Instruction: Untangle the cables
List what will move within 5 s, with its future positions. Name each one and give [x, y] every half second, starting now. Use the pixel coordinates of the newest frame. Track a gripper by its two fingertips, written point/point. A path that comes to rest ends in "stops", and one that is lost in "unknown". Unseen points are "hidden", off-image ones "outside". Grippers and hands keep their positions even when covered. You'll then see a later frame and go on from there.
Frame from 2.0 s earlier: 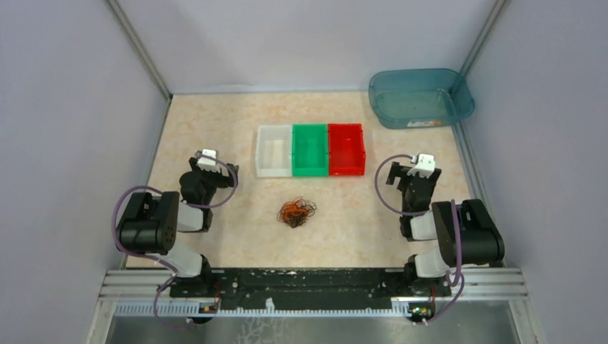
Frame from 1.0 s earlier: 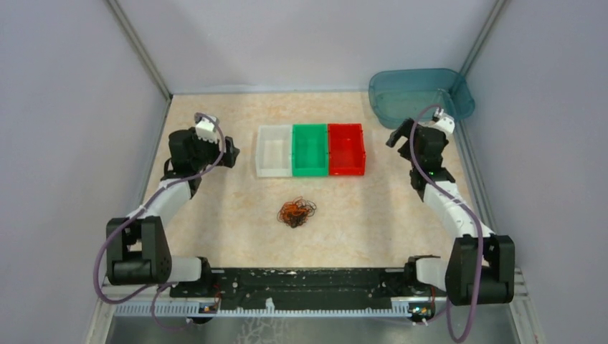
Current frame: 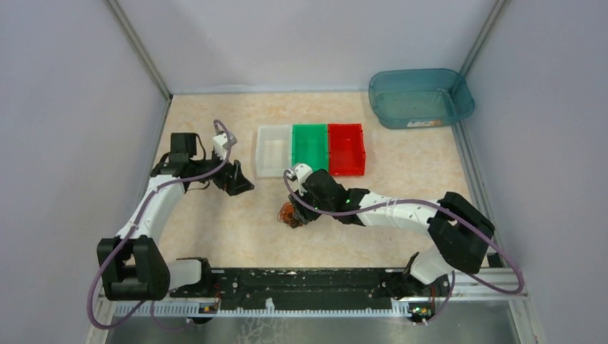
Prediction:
short orange cable: [295, 211] [293, 210] [289, 208] [281, 208] [279, 211] [278, 208] [273, 201] [269, 192] [266, 183] [265, 181] [266, 186]
long orange cable: [295, 211] [292, 211] [289, 212] [283, 213] [285, 221] [283, 224] [277, 220] [275, 213] stops
dark cable bundle: [295, 214] [293, 212] [289, 212] [281, 214] [279, 215] [280, 213] [274, 209] [271, 201] [268, 192] [267, 191] [266, 197]
robot's left gripper: [240, 173]/[254, 186] [240, 174]/[253, 188] [245, 176]/[257, 193] [258, 188]/[263, 205] [263, 197]/[264, 200] [261, 193]/[261, 193] [256, 183]/[256, 183] [257, 179]/[257, 179] [254, 163]/[254, 163] [252, 162]/[252, 162] [254, 171]/[254, 171]
robot's right gripper: [294, 214]/[302, 207] [294, 207]/[294, 207] [284, 194]/[285, 193] [276, 195]/[276, 195] [269, 192]/[270, 191] [273, 186]/[273, 185] [280, 189]/[287, 184] [266, 201]/[277, 189] [264, 205]/[275, 194] [277, 196]/[289, 183] [261, 174]/[270, 162]

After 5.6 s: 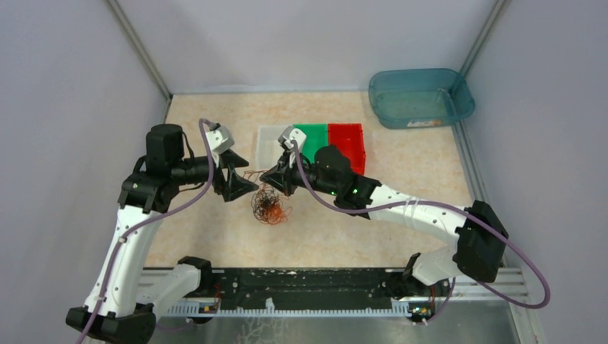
short orange cable: [266, 193] [270, 195] [269, 195] [267, 192] [267, 192] [259, 185] [254, 181] [250, 173] [244, 140] [208, 101] [238, 117]
long orange cable: [275, 214] [280, 220] [279, 218] [278, 220] [276, 216] [263, 210] [259, 214] [256, 215] [264, 209] [271, 215] [276, 221]
dark cable bundle: [266, 204] [274, 207] [272, 206] [270, 209] [273, 204] [263, 198] [262, 208] [262, 216] stops
robot's left gripper: [249, 164]/[259, 186] [254, 178]/[258, 192] [258, 186]/[260, 192] [260, 182]/[260, 182] [249, 166]/[249, 166] [247, 157]/[247, 157] [243, 149]/[243, 149] [238, 138]/[238, 138] [222, 115]/[222, 115] [183, 67]/[183, 67] [217, 85]/[217, 85]
robot's right gripper: [260, 177]/[260, 177] [260, 177]/[261, 176] [261, 177]/[261, 176] [260, 177]/[261, 177] [263, 185]/[273, 170] [261, 187]/[273, 170] [247, 193]/[258, 178] [247, 205]/[257, 194] [261, 209]/[267, 204] [271, 218]/[281, 211] [281, 194]/[298, 181]

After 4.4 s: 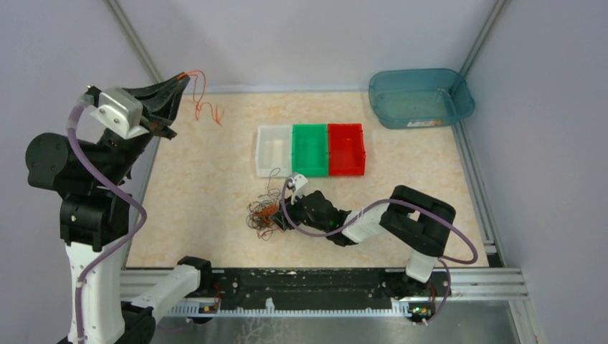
short orange cable: [202, 98] [234, 115] [260, 127] [268, 129] [274, 123] [271, 126] [271, 143] [274, 149] stops
long orange cable: [271, 214] [275, 220] [280, 224] stops
robot's left gripper: [187, 73]/[187, 73] [210, 82]/[210, 82] [239, 93]/[239, 93] [259, 99]/[259, 99] [265, 102]/[265, 102] [264, 99]/[264, 99] [264, 119]/[264, 119] [270, 128]/[270, 128] [270, 134]/[275, 138] [257, 124]/[275, 140] [246, 138]/[264, 149]
robot's right gripper: [269, 216]/[277, 211] [276, 198]/[292, 184] [313, 173]/[335, 168] [323, 168]/[345, 166] [325, 166]/[348, 164] [326, 165]/[348, 164] [321, 155]/[344, 155] [326, 156]/[349, 157] [328, 157]/[351, 157] [328, 156]/[351, 158] [313, 166]/[337, 164]

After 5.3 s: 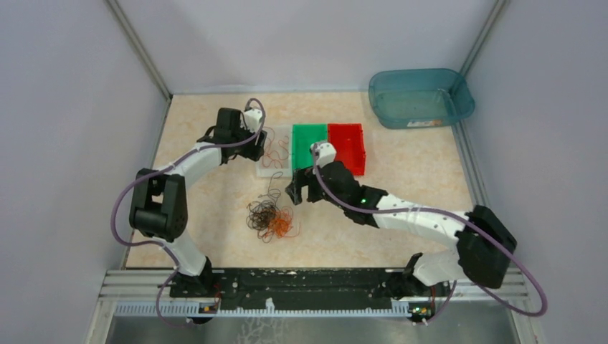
robot's left gripper: [249, 146]/[263, 152] [246, 137]/[258, 141] [237, 132]/[254, 138] [239, 128]/[259, 142] [244, 138]/[260, 153] [246, 143]/[262, 159] [250, 160]/[260, 184] [249, 160]/[259, 184] [248, 163]/[257, 188] [246, 169]/[256, 195] [247, 174]/[256, 199]
robot's right gripper: [286, 189]/[309, 180] [267, 218]/[282, 207] [280, 217]/[286, 213] [285, 223]/[294, 216] [283, 224]/[286, 222] [285, 220]/[285, 219] [279, 216]/[285, 210] [294, 236]/[301, 228] [299, 237]/[299, 237] [294, 235]/[294, 235] [289, 214]/[289, 213]

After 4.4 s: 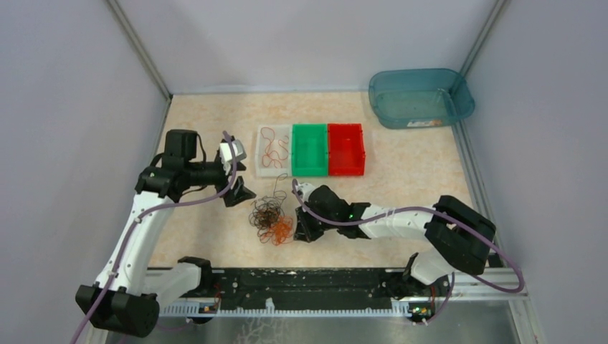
long orange cable: [281, 230] [283, 229] [283, 228] [282, 229] [279, 229] [276, 223] [273, 220] [270, 218] [267, 217] [266, 216] [267, 208]
robot's left gripper: [247, 169]/[256, 194] [246, 174]/[256, 199] [251, 180]/[258, 207] [252, 184]/[258, 210] [251, 182]/[258, 208] [251, 181]/[258, 208] [251, 184]/[257, 210] [254, 194]/[257, 215] [256, 202]/[257, 215] [259, 204]/[259, 204] [249, 178]/[249, 178]
robot's right gripper: [294, 237]/[295, 237] [293, 220]/[293, 220] [270, 184]/[270, 184] [283, 219]/[288, 214] [285, 237]/[289, 232] [283, 226]/[283, 226] [282, 215]/[282, 215] [271, 207]/[271, 207] [269, 207]/[269, 206] [266, 205]/[266, 205] [289, 211]/[290, 211]

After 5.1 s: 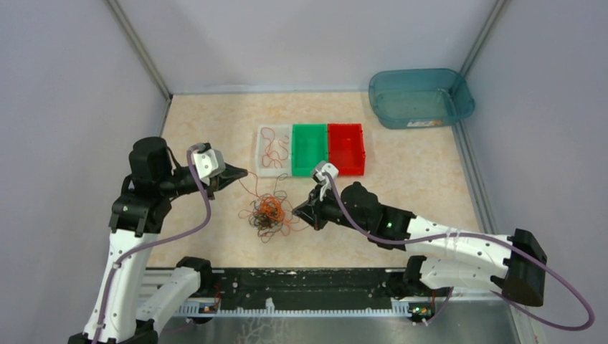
long orange cable: [268, 203] [252, 192] [249, 191] [244, 183] [239, 169] [230, 157] [215, 156] [201, 155] [217, 158] stops
robot's left gripper: [248, 172]/[248, 172] [243, 158]/[243, 158] [242, 156]/[242, 156] [236, 145]/[236, 145] [205, 99]/[205, 99] [161, 37]/[161, 37] outside outside [193, 44]/[193, 44] [186, 50]/[186, 50] [185, 51]/[185, 51]
robot's right gripper: [293, 210]/[293, 209] [280, 199]/[294, 186] [237, 195]/[246, 177] [229, 201]/[234, 191] [245, 216]/[248, 212] [267, 229]/[271, 225] [280, 232]/[284, 229] [286, 228]/[296, 219] [266, 207]/[277, 190] [241, 204]/[250, 191] [232, 209]/[236, 202]

